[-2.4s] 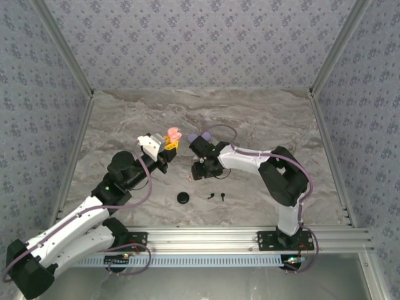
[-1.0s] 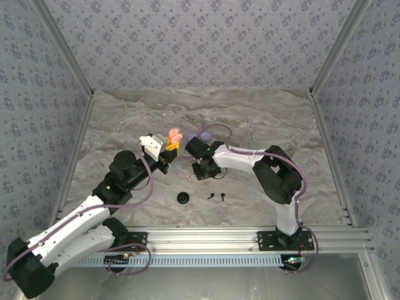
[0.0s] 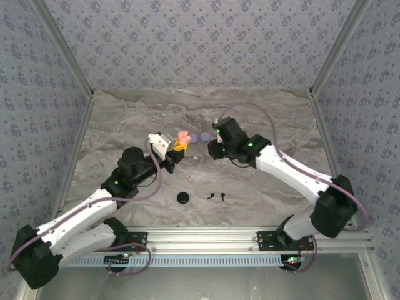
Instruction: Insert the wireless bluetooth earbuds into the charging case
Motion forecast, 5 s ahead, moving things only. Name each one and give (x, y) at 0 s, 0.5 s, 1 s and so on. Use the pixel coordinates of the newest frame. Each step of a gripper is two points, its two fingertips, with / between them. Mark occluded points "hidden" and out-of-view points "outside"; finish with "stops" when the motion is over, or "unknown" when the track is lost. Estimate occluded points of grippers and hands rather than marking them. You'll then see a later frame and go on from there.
pink charging case: (184, 137) (202, 139) (206, 139) (206, 138) (206, 137) (204, 136) (196, 133) (162, 132) (155, 136) stops
pink earbud: hidden hidden hidden hidden hidden hidden (198, 133) (164, 133) (157, 137) stops
robot's left gripper: (183, 142)/(186, 144) (201, 143)/(203, 145) (206, 143)/(207, 146) (206, 141)/(208, 144) (207, 141)/(208, 143) (207, 140)/(209, 143) (196, 136)/(198, 139) (163, 136)/(166, 139) (156, 141)/(160, 143) stops
robot's right gripper: (211, 149)/(215, 148) (215, 132)/(219, 131) (211, 132)/(215, 131) (211, 131)/(215, 130) (209, 132)/(214, 131) (206, 133)/(215, 131) (215, 134)/(227, 131) (202, 164)/(212, 162) (186, 175)/(195, 171) (187, 178)/(193, 175) (187, 177)/(191, 174)

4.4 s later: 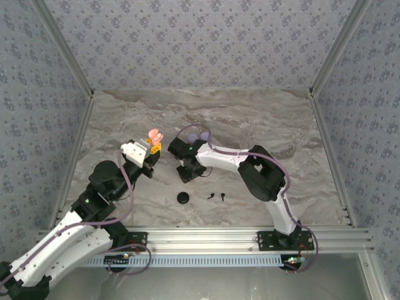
pink charging case: (155, 137) (155, 137) (156, 136) (179, 137) (202, 138) (205, 138) (209, 138) (211, 138) (212, 136) stops
pink earbud: (157, 137) (157, 137) (158, 137) (180, 137) (202, 139) hidden hidden hidden hidden (212, 136) hidden
pink earbud: (189, 178) (189, 178) hidden hidden (218, 134) (215, 135) (212, 136) (210, 136) hidden (216, 133) hidden
robot's left gripper: (156, 141)/(160, 143) (156, 141)/(160, 143) (158, 141)/(161, 143) (179, 141)/(182, 144) (201, 142)/(203, 145) (210, 143)/(212, 146) (212, 144)/(213, 147) (213, 143)/(214, 146) (213, 142)/(214, 144) (213, 138)/(214, 141) (213, 137)/(215, 140)
robot's right gripper: (187, 178)/(193, 175) (187, 177)/(191, 174) (192, 174)/(195, 172) (212, 146)/(216, 145) (220, 133)/(224, 130) (214, 132)/(217, 128) (212, 135)/(215, 131) (211, 136)/(215, 132) (210, 136)/(216, 129) (218, 130)/(233, 116) (208, 138)/(218, 128)

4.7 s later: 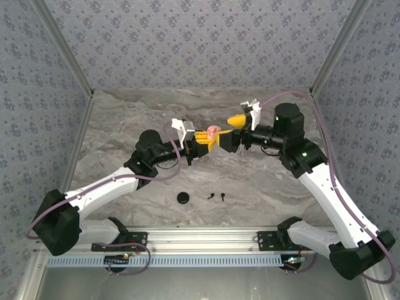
pink charging case: (214, 134) (214, 135) (215, 136) (215, 137) (206, 133) (177, 125) (177, 130) (179, 135) (180, 138) stops
robot's left gripper: (213, 138)/(215, 141) (213, 137)/(215, 140) (214, 138)/(215, 141) (214, 139)/(215, 142) (205, 134)/(207, 137) (175, 128)/(177, 128) (176, 134)/(178, 134) (179, 138)/(181, 137) (177, 141)/(183, 140) (175, 138)/(183, 137) (161, 127)/(173, 127)
robot's right gripper: (215, 134)/(228, 122) (206, 141)/(215, 129) (209, 142)/(217, 128) (210, 143)/(220, 130) (226, 140)/(241, 125) (233, 138)/(250, 131) (236, 137)/(254, 133) (237, 139)/(255, 135) (238, 140)/(256, 136) (239, 142)/(258, 138) (239, 145)/(258, 141)

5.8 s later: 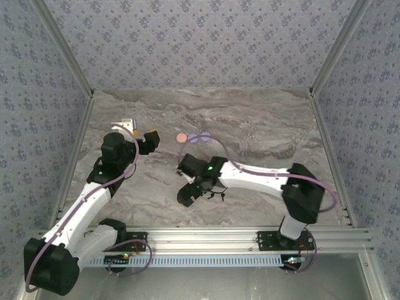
black charging case: (183, 197) hidden hidden hidden hidden hidden hidden hidden hidden (212, 139) (212, 138)
robot's left gripper: (137, 132)/(155, 131) (134, 132)/(152, 131) (134, 133)/(152, 131) (135, 133)/(154, 132) (158, 128)/(172, 132) (188, 134)/(195, 143) (205, 141)/(210, 148) (211, 144)/(213, 148) (211, 145)/(212, 146) (211, 142)/(212, 144) (210, 139)/(211, 141)
robot's right gripper: (186, 198)/(202, 185) (178, 207)/(191, 192) (181, 204)/(190, 193) (186, 195)/(192, 186) (199, 161)/(205, 151) (213, 150)/(218, 138) (211, 151)/(215, 139) (211, 151)/(215, 139) (211, 151)/(216, 136) (221, 152)/(236, 127) (221, 141)/(234, 124)

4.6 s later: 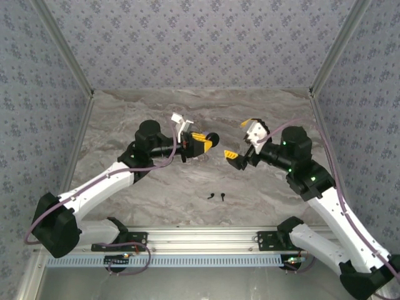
robot's left gripper: (210, 141)/(211, 143) (210, 139)/(211, 142) (212, 140)/(213, 143) (213, 142)/(214, 145) (215, 146)/(216, 149) (214, 146)/(216, 149) (214, 147)/(215, 150) (214, 148)/(215, 150) (214, 147)/(215, 150) (214, 146)/(215, 149) (210, 144)/(212, 148)
robot's right gripper: (225, 150)/(241, 127) (219, 139)/(233, 123) (218, 135)/(232, 121) (218, 133)/(233, 120) (221, 133)/(235, 121) (220, 137)/(234, 125) (218, 134)/(232, 124) (216, 133)/(230, 124) (215, 132)/(228, 123) (221, 129)/(235, 120) (232, 138)/(248, 130)

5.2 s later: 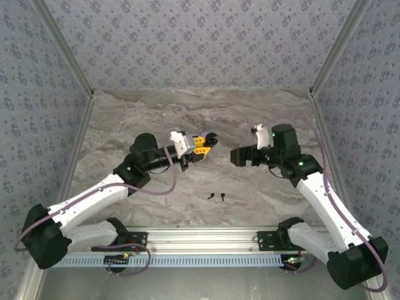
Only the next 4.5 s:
black earbud: (223, 196) (223, 196) (223, 196) (223, 196) (223, 193) hidden (218, 136) (216, 137) (213, 138) (212, 139)
robot's right gripper: (230, 154)/(247, 150) (223, 188)/(238, 187) (218, 194)/(230, 193) (219, 195)/(226, 193) (221, 194)/(225, 193) (236, 148)/(240, 147) (223, 127)/(226, 126) (217, 130)/(220, 129) (215, 132)/(218, 131) (214, 133)/(217, 132)

